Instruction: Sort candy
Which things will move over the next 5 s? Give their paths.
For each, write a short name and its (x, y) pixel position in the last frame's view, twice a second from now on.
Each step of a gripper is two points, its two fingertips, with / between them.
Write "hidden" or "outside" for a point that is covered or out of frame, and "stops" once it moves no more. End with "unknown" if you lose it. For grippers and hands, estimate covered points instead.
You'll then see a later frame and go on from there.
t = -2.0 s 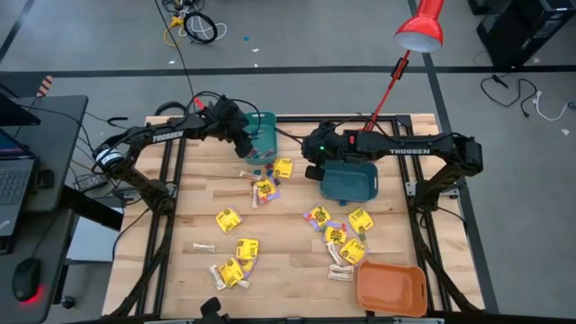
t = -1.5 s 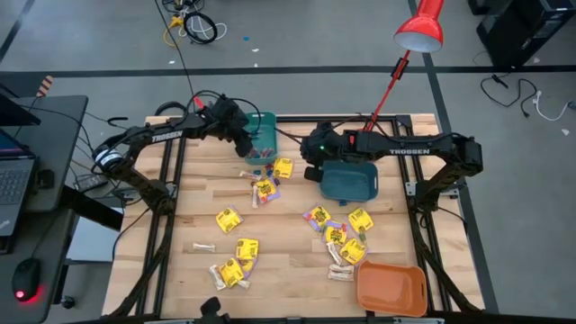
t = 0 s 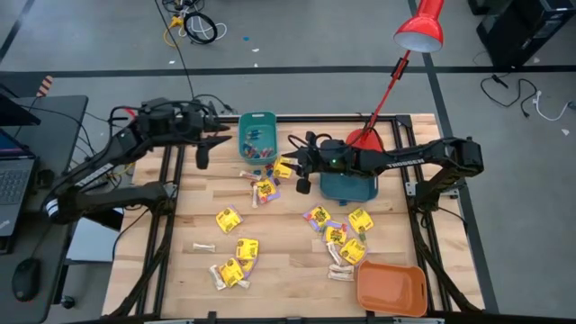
robot's left gripper: (229, 129)/(231, 137) (229, 129)/(230, 137) (227, 133)/(228, 140) (226, 134)/(227, 141) (225, 134)/(227, 141) (228, 137)/(230, 145) (228, 135)/(231, 142) (228, 135)/(231, 142) (236, 152)/(237, 159) (242, 159)/(243, 166) (247, 163)/(247, 169)
robot's right gripper: (281, 163)/(282, 156) (273, 162)/(274, 156) (265, 174)/(265, 168) (277, 183)/(277, 177) (276, 187)/(278, 179) (277, 188)/(279, 181) (279, 187)/(280, 184) (279, 185)/(280, 182) (275, 179)/(275, 176) (262, 175)/(262, 172) (259, 175)/(260, 172)

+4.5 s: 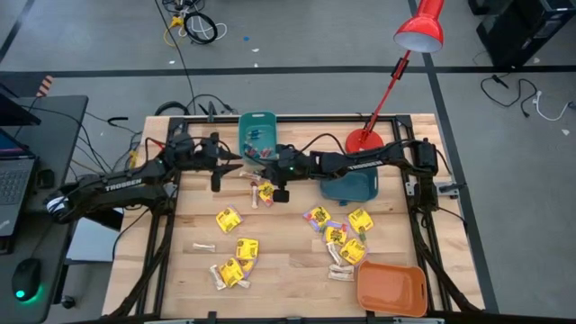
small red wrapped candy: (256, 169) (255, 169) (255, 169) (255, 169) (255, 169) (255, 168) (260, 165) (258, 145) (257, 136) stops
robot's left gripper: (242, 159)/(243, 166) (247, 163)/(247, 169) (254, 165)/(253, 171) (256, 167)/(255, 174) (256, 168)/(255, 175) (256, 170)/(256, 171) (256, 163)/(256, 163) (257, 143)/(257, 143) stops
robot's right gripper: (262, 175)/(262, 172) (259, 175)/(260, 172) (260, 174)/(260, 171) (260, 174)/(260, 171) (259, 173)/(259, 170) (259, 174)/(259, 170) (261, 168)/(262, 161) (282, 158)/(284, 152) (292, 152)/(293, 146) stops

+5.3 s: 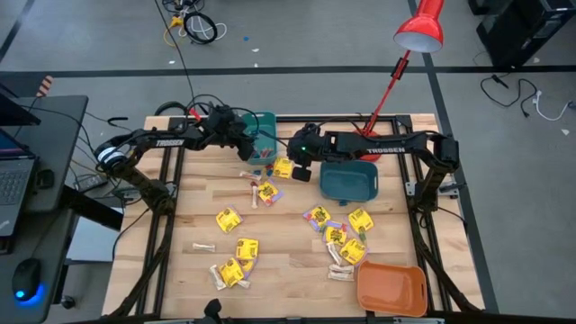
robot's left gripper: (253, 140)/(254, 141) (252, 139)/(255, 141) (256, 137)/(258, 140) (257, 129)/(258, 133) (246, 134)/(246, 138) (231, 135)/(231, 140) stops
robot's right gripper: (293, 155)/(294, 149) (292, 155)/(294, 149) (291, 155)/(293, 149) (276, 171)/(276, 164) (271, 176)/(271, 170) (268, 179)/(268, 173) (268, 175)/(268, 172) (267, 173)/(267, 173) (269, 173)/(269, 173) (268, 174)/(268, 174) (270, 180)/(270, 180)

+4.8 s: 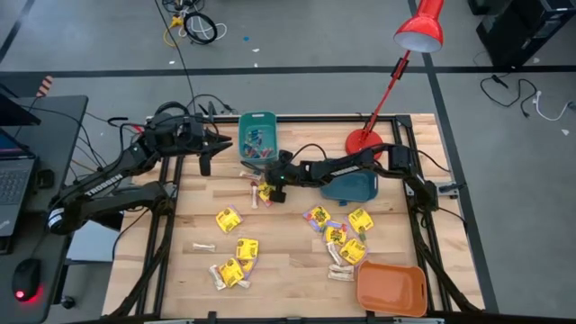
small green wrapped candy: hidden hidden hidden hidden hidden (269, 180) (266, 176) (264, 172) (259, 168) (249, 162) (246, 159)
robot's left gripper: (231, 140)/(232, 144) (231, 140)/(232, 144) (231, 140)/(232, 144) (231, 140)/(232, 144) (231, 141)/(232, 145) (232, 142)/(232, 146) (232, 142)/(232, 146) (234, 148)/(234, 153) (237, 163)/(237, 168) (238, 163)/(238, 167) (237, 153)/(238, 157)
robot's right gripper: (269, 176)/(269, 176) (271, 186)/(271, 186) (277, 183)/(277, 181) (274, 185)/(273, 177) (275, 188)/(273, 181) (274, 188)/(273, 181) (273, 189)/(272, 184) (273, 186)/(272, 184) (269, 178)/(269, 176) (258, 161)/(258, 159) (252, 156)/(252, 154)

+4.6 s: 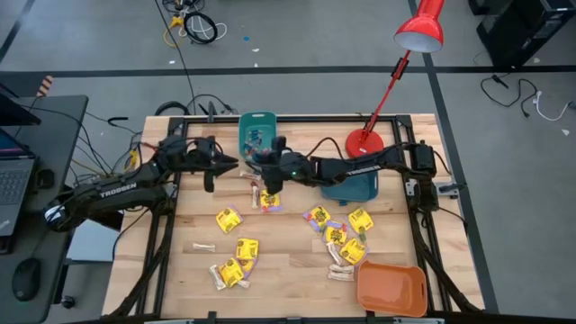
small green wrapped candy: (248, 161) (246, 158) (244, 155) (243, 154) (244, 154) (245, 151) (247, 145) (249, 139) (253, 136) stops
robot's left gripper: (238, 161)/(238, 165) (237, 152)/(238, 156) (237, 153)/(237, 157) (241, 152)/(242, 156) (244, 152)/(244, 157) (244, 154)/(244, 154) (242, 148)/(242, 148) (243, 137)/(243, 137) (255, 133)/(255, 133) (255, 142)/(255, 142) (251, 143)/(251, 143)
robot's right gripper: (257, 158)/(257, 156) (251, 155)/(252, 153) (250, 153)/(250, 151) (250, 153)/(250, 151) (250, 153)/(250, 151) (250, 153)/(250, 151) (256, 146)/(257, 142) (274, 131)/(275, 127) (287, 122)/(290, 117) (294, 125)/(296, 119) (292, 126)/(295, 121)

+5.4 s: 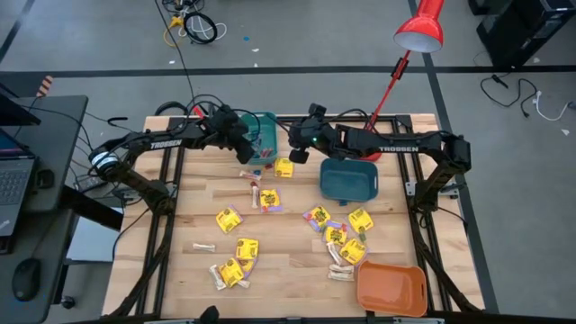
robot's left gripper: (250, 143)/(251, 145) (251, 139)/(253, 142) (251, 124)/(253, 128) (233, 131)/(234, 135) (216, 136)/(217, 140) stops
robot's right gripper: (291, 128)/(293, 123) (287, 134)/(289, 128) (276, 159)/(276, 153) (260, 175)/(260, 169) (255, 173)/(255, 168) (259, 176)/(260, 171) (259, 177)/(260, 172) (261, 175)/(262, 170) (262, 173)/(263, 169) (261, 177)/(262, 172) (262, 176)/(263, 173)

